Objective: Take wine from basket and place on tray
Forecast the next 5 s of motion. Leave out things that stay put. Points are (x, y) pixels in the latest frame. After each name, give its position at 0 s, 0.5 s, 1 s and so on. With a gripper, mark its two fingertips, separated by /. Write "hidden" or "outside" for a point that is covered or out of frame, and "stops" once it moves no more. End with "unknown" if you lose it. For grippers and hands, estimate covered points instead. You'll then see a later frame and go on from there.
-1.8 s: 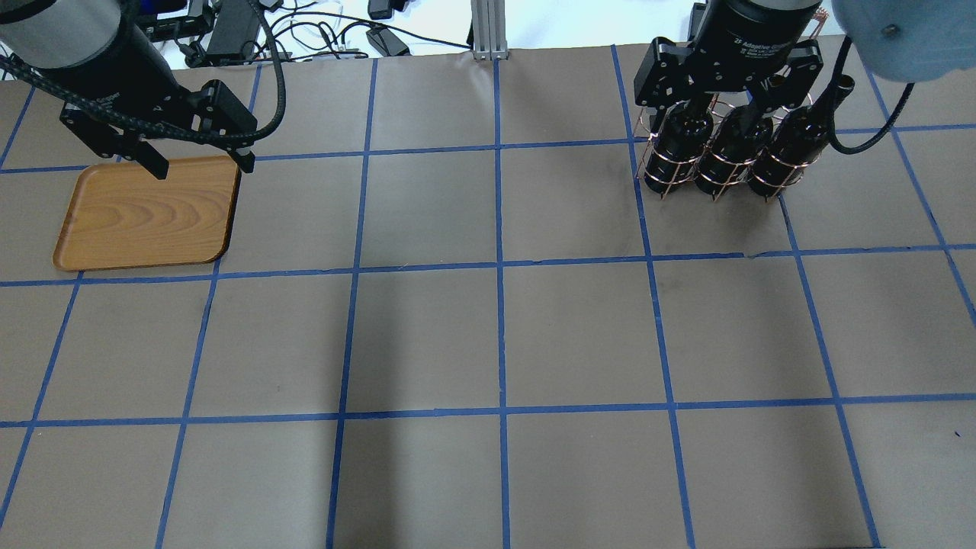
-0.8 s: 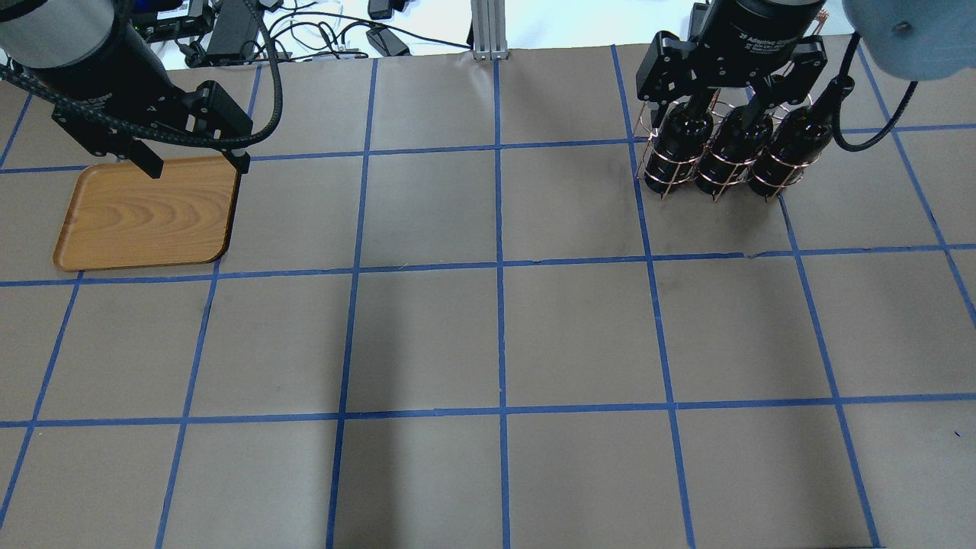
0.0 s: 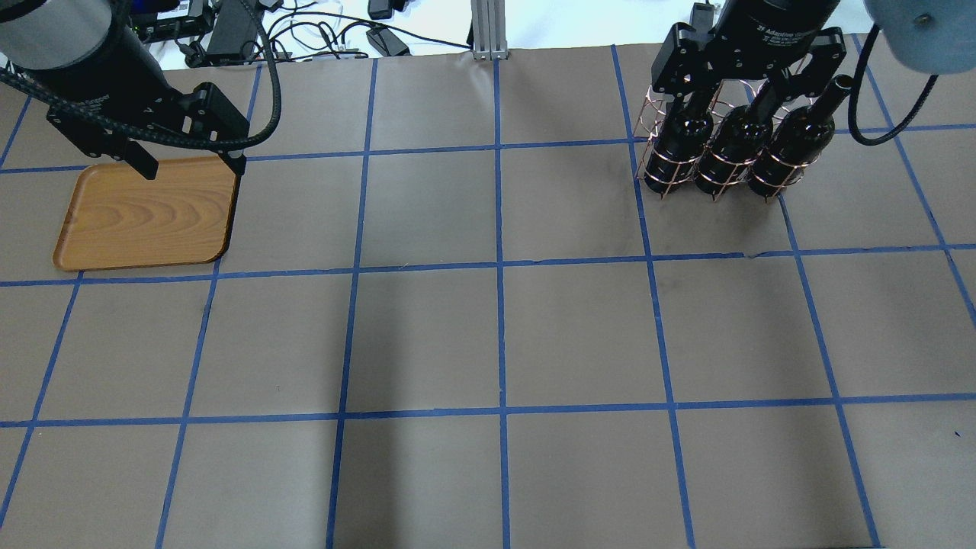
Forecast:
robot's left gripper: (157, 173)/(239, 168) (158, 174)/(240, 169) (162, 181)/(243, 176) (163, 184)/(244, 179) stops
robot's right gripper: (672, 112)/(758, 116) (679, 106)/(765, 111) (755, 87)/(838, 85) (794, 80)/(866, 76) (784, 78)/(850, 77) (773, 78)/(837, 77) (757, 82)/(819, 80) (755, 87)/(806, 84) (767, 97)/(791, 96) (767, 95)/(790, 94) (774, 83)/(798, 81)

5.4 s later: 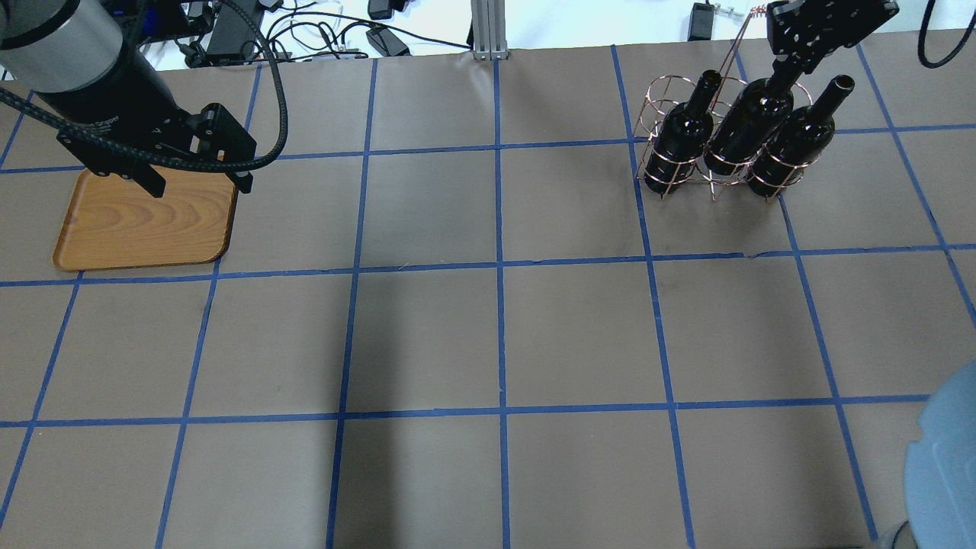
dark wine bottle: (752, 120) (765, 128) (750, 139) (641, 168) (538, 223) (498, 263) (479, 297) (480, 310) (479, 322) stops
robot's left gripper: (165, 190)/(246, 186) (162, 189)/(243, 185) (159, 187)/(240, 184) (147, 181)/(228, 183) (129, 182)/(210, 184) (126, 184)/(207, 186) (126, 183)/(208, 186) (127, 184)/(208, 186) (129, 186)/(210, 188) stops
robot's right gripper: (786, 66)/(812, 64) (808, 53)/(836, 50) (794, 68)/(823, 65) (657, 102)/(686, 101) (530, 168)/(557, 170) (481, 217)/(507, 220) (469, 249)/(495, 251) (469, 263)/(494, 264) (466, 279)/(492, 280) (464, 279)/(494, 281) (440, 245)/(513, 253)

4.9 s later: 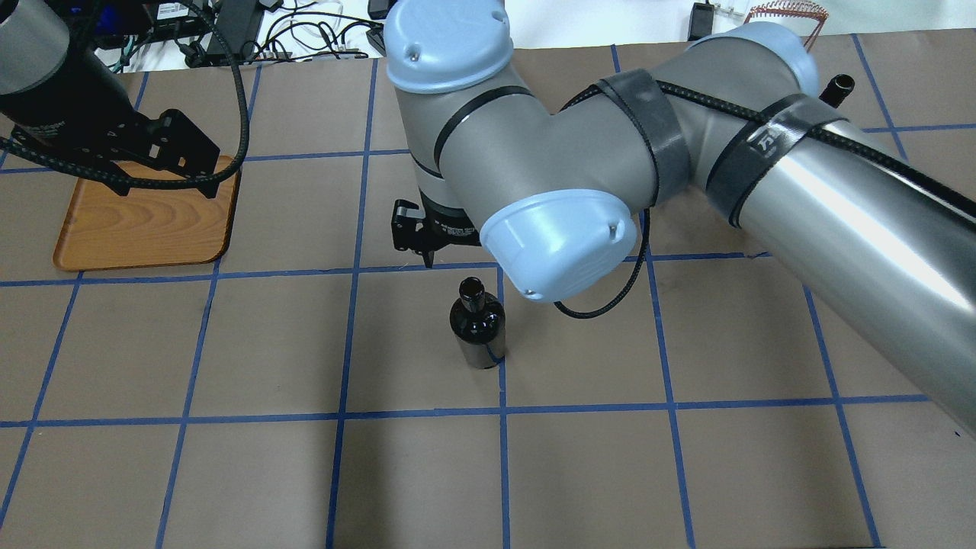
dark wine bottle: (479, 323) (479, 323) (479, 323) (479, 323) (479, 323) (479, 323) (479, 323) (479, 323) (479, 323) (475, 311) (443, 276)
robot's left gripper: (131, 189)/(212, 190) (172, 207)/(254, 196) (311, 226)/(392, 214) (415, 266)/(491, 258) (441, 283)/(510, 279) (440, 290)/(508, 285) (441, 308)/(502, 304) (444, 306)/(501, 302) (454, 307)/(493, 304) (462, 303)/(487, 301) (429, 261)/(455, 258)
robot's right gripper: (440, 255)/(511, 262) (500, 153)/(578, 158) (631, 91)/(711, 97) (690, 92)/(772, 93) (697, 103)/(780, 104) (698, 113)/(784, 115) stops

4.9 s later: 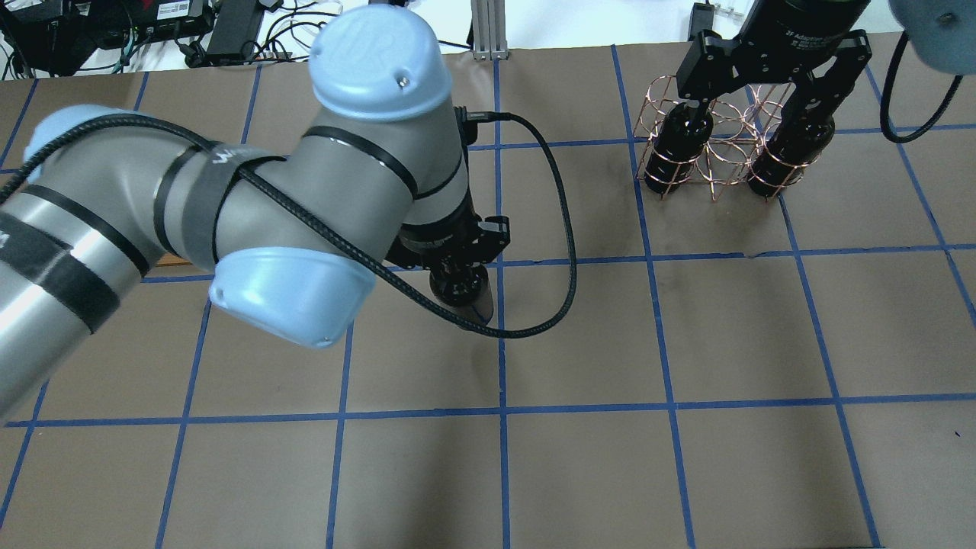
dark wine bottle: (461, 281) (318, 245) (175, 209) (113, 184) (118, 180) (123, 181) (129, 183) stops
robot's left gripper: (439, 270)/(465, 268) (302, 201)/(328, 197) (111, 165)/(136, 162) (46, 151)/(70, 149) (59, 146)/(81, 144) (66, 150)/(87, 148) (70, 152)/(90, 150) (70, 154)/(92, 151) (33, 143)/(94, 136) (50, 109)/(121, 101) (189, 129)/(263, 115)
robot's right gripper: (697, 117)/(782, 119) (698, 116)/(783, 118) (699, 112)/(784, 114) (699, 109)/(785, 110) (700, 111)/(785, 113) (699, 110)/(784, 112) (664, 106)/(750, 111) (653, 122)/(739, 122) (663, 136)/(749, 133) stops

